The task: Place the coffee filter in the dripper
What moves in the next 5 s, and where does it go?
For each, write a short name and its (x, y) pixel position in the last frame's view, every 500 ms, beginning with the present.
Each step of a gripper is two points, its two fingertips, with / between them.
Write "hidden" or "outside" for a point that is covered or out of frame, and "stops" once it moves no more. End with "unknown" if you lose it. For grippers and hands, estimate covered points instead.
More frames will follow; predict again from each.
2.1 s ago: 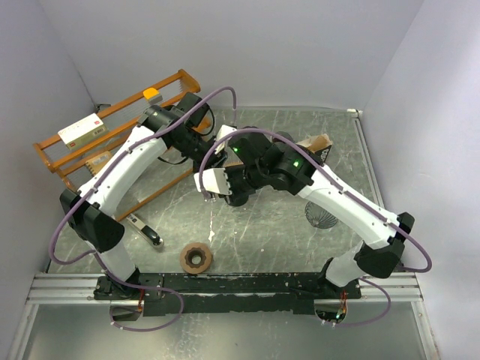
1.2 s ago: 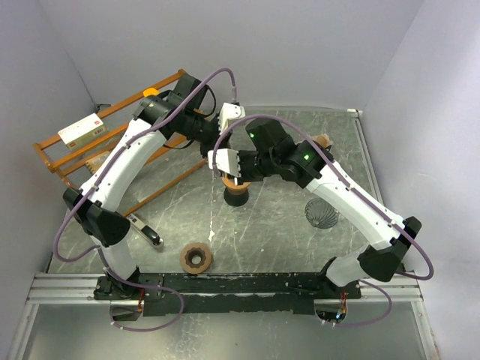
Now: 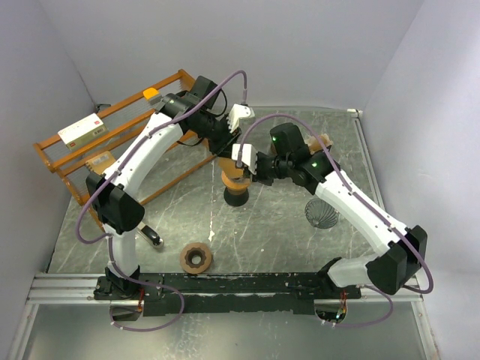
robot's left gripper: (237, 155)/(238, 158) (238, 153)/(240, 158) (235, 144)/(240, 161) (231, 142)/(239, 161) (230, 145)/(238, 165) (230, 144)/(238, 164) (232, 141)/(240, 161) (233, 138)/(240, 159) (230, 139)/(238, 159) stops
robot's right gripper: (244, 176)/(244, 175) (243, 178)/(243, 175) (243, 188)/(244, 176) (242, 190)/(243, 175) stops

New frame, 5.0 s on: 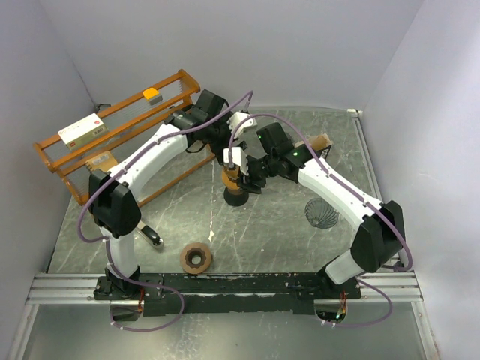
robot's left gripper: (230, 142)/(237, 162) (232, 138)/(240, 159) (229, 140)/(238, 160) (228, 140)/(237, 160) (229, 139)/(238, 159) (228, 139)/(237, 159) (229, 135)/(238, 156) (228, 132)/(238, 153) (230, 130)/(239, 152) (223, 129)/(232, 151) (213, 124)/(224, 146)

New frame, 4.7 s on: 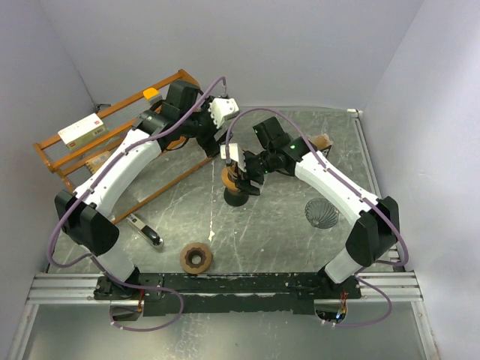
glass carafe: hidden hidden hidden (279, 150) (279, 150) (279, 150) (279, 150) (280, 151) (288, 160) (296, 168) (272, 218)
robot's left gripper: (219, 127)/(229, 149) (212, 124)/(223, 145) (208, 124)/(219, 145) (195, 117)/(210, 136) (183, 124)/(200, 144) (177, 125)/(195, 145) (176, 127)/(194, 147) (176, 128)/(193, 149) (170, 124)/(190, 144) (166, 121)/(187, 140) (172, 115)/(191, 135)
robot's right gripper: (237, 194)/(235, 172) (238, 193)/(237, 169) (240, 190)/(239, 164) (253, 165)/(260, 140) (290, 143)/(307, 132) (289, 137)/(303, 130) (285, 138)/(295, 133) (286, 139)/(287, 138) (294, 118)/(295, 117) (307, 145)/(308, 144) (274, 207)/(274, 206)

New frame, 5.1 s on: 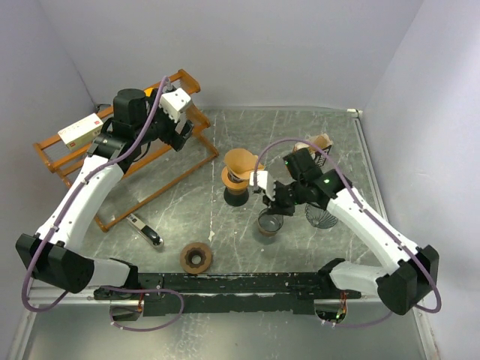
glass carafe: (269, 226) (251, 229) stops
robot's left gripper: (172, 112)/(192, 132) (175, 114)/(193, 135) (181, 117)/(197, 139) (189, 123)/(201, 149) (195, 133)/(202, 161) (230, 155)/(225, 185) (242, 170)/(232, 196) (242, 166)/(233, 191) (242, 170)/(233, 192) (240, 173)/(232, 193) (235, 176)/(227, 195)
robot's right gripper: (267, 212)/(268, 210) (249, 216)/(249, 214) (248, 218)/(248, 213) (243, 206)/(243, 186) (248, 159)/(260, 133) (245, 160)/(258, 139) (243, 163)/(255, 146) (243, 162)/(255, 144) (243, 163)/(254, 146) (242, 170)/(252, 153) (240, 170)/(250, 153)

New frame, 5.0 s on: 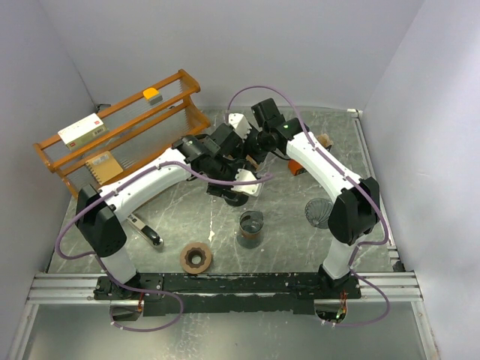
robot's left gripper: (235, 176)/(227, 195) (234, 179)/(226, 197) (235, 178)/(226, 199) (236, 174)/(228, 197) (237, 173)/(229, 197) (239, 171)/(231, 196) (235, 159)/(228, 188) (202, 147)/(205, 177) (190, 202)/(187, 228) (202, 230)/(193, 252) (205, 238)/(196, 257)
robot's right gripper: (240, 170)/(250, 153) (240, 172)/(249, 155) (239, 172)/(248, 154) (238, 169)/(248, 151) (237, 169)/(247, 150) (237, 163)/(248, 145) (251, 151)/(263, 132) (283, 155)/(299, 139) (290, 173)/(305, 158) (293, 177)/(309, 160) (293, 178)/(308, 162)

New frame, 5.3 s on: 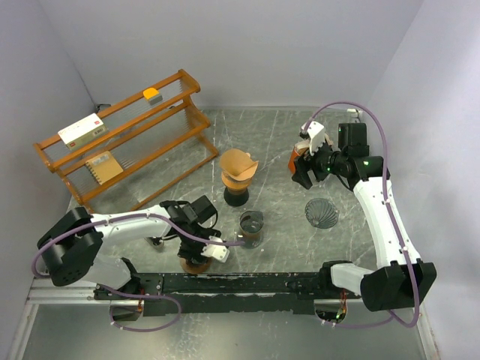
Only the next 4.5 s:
wooden ring holder: (196, 258) (213, 239) (229, 220) (247, 216) (249, 219) stops
robot's left gripper: (204, 244)/(196, 259) (208, 241)/(203, 250) (240, 203)/(236, 213) (257, 201)/(253, 210) (259, 206)/(255, 214) (258, 210)/(255, 218) (260, 206)/(255, 217) (264, 199)/(256, 218) (263, 180)/(255, 205) (261, 181)/(253, 206)
robot's right gripper: (293, 178)/(308, 162) (294, 178)/(310, 162) (297, 176)/(313, 162) (296, 177)/(312, 162) (296, 178)/(312, 163) (297, 178)/(313, 162) (297, 178)/(314, 163) (301, 178)/(318, 163) (316, 204)/(334, 191) (325, 217)/(338, 209)

